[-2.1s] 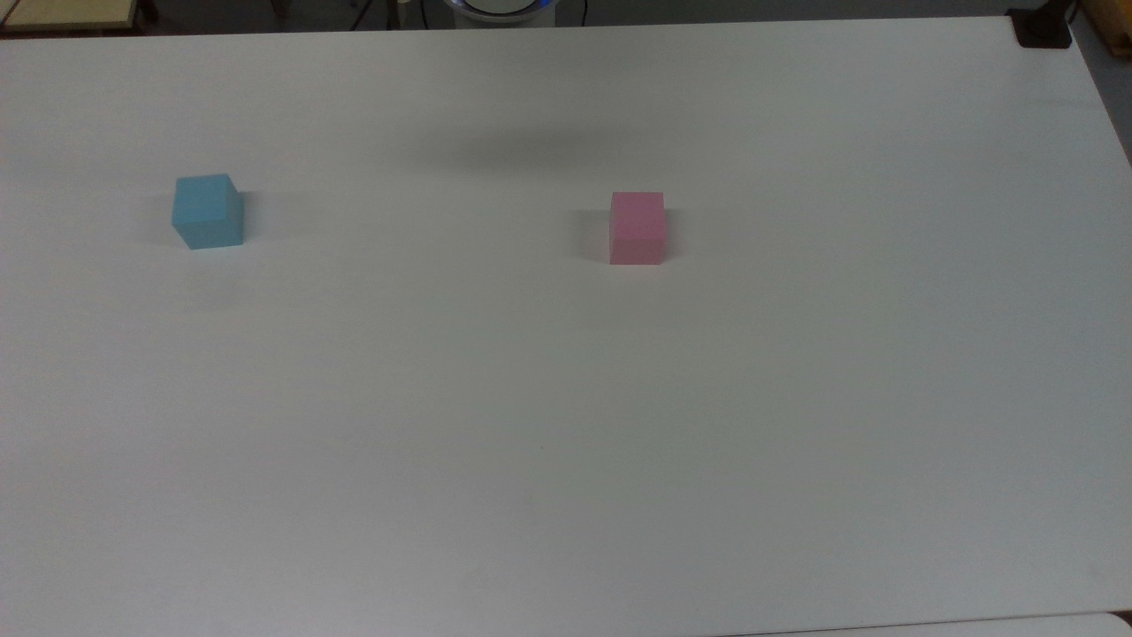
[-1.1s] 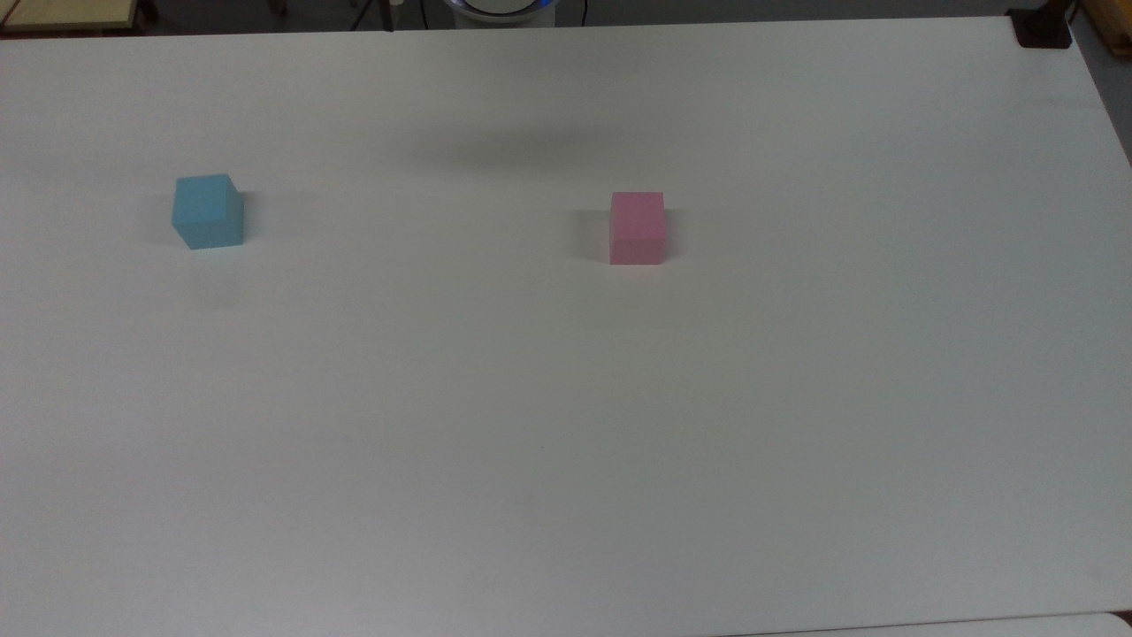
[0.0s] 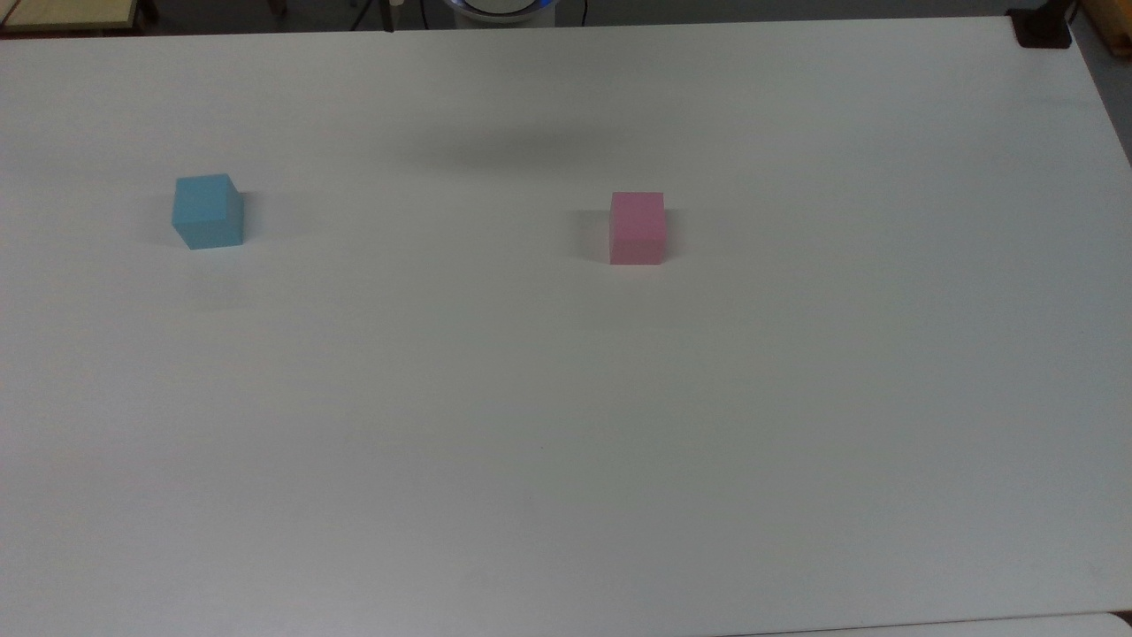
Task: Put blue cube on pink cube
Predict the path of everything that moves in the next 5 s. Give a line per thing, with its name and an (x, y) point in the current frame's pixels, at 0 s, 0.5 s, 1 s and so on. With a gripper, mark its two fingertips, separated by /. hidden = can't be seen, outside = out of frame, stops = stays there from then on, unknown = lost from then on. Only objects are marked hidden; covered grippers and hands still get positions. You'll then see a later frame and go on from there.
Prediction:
gripper: (310, 40)/(413, 67) (310, 40)/(413, 66) (310, 40)/(413, 67) (313, 41)/(416, 67) (313, 41)/(417, 67) (315, 31)/(417, 55) (221, 7)/(327, 20) (153, 76)/(248, 90) (142, 131)/(228, 150) (141, 184)/(222, 204) (152, 202)/(227, 221)

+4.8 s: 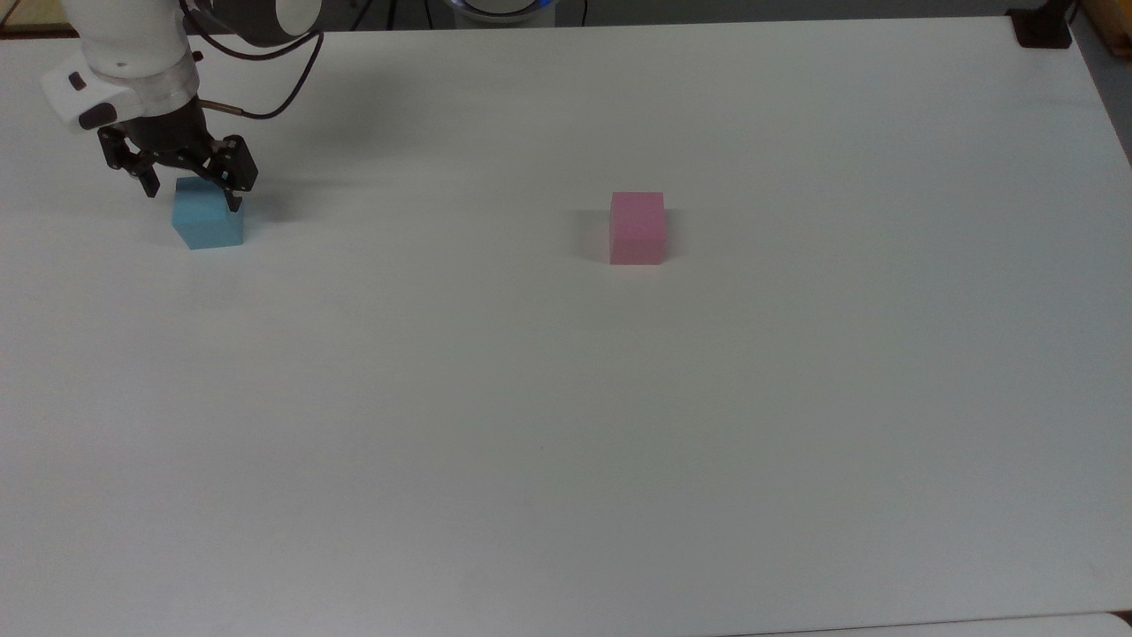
blue cube: (209, 211) (209, 206) (229, 184) (355, 106) (504, 93) (569, 115) (593, 145) (569, 149) (570, 142) (604, 149) (626, 168)
gripper: (145, 197)/(224, 217) (166, 210)/(220, 224) (182, 194)/(228, 204) (336, 118)/(386, 126) (491, 126)/(541, 134) (553, 146)/(602, 153) (574, 183)/(621, 191) (547, 188)/(596, 198) (553, 178)/(605, 190) (583, 186)/(632, 200) (604, 204)/(649, 216)

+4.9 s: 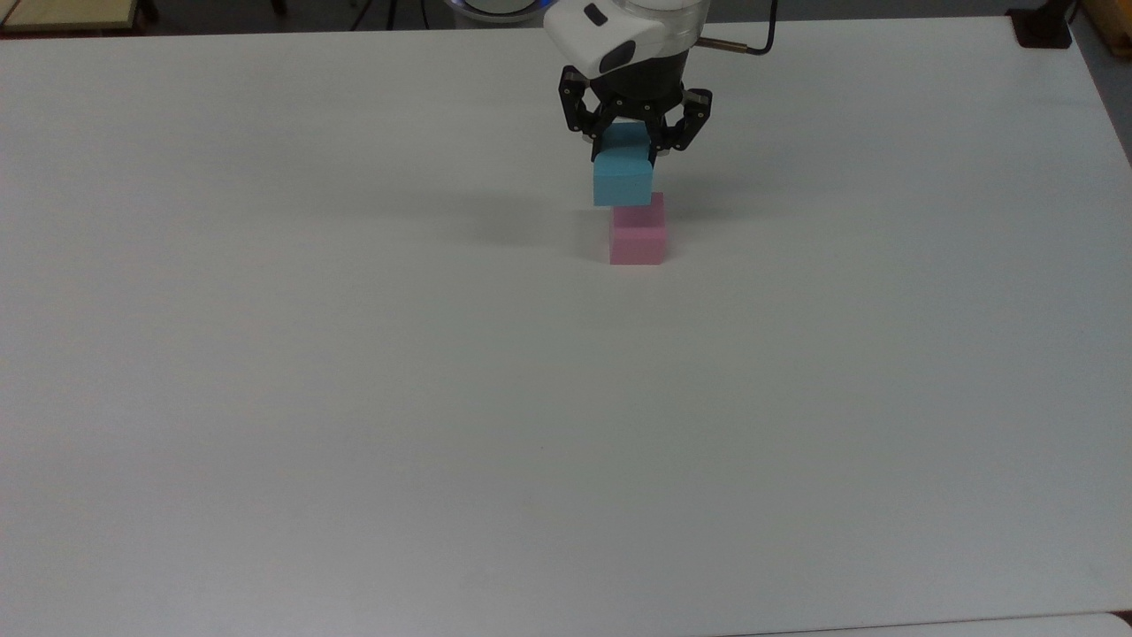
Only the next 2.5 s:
blue cube: (624, 165) (631, 181) (640, 193) stops
gripper: (602, 202)/(648, 215) (603, 220)/(647, 232) (617, 229)/(659, 242) (609, 229)/(670, 249) (591, 221)/(665, 247) (396, 66)/(489, 105)

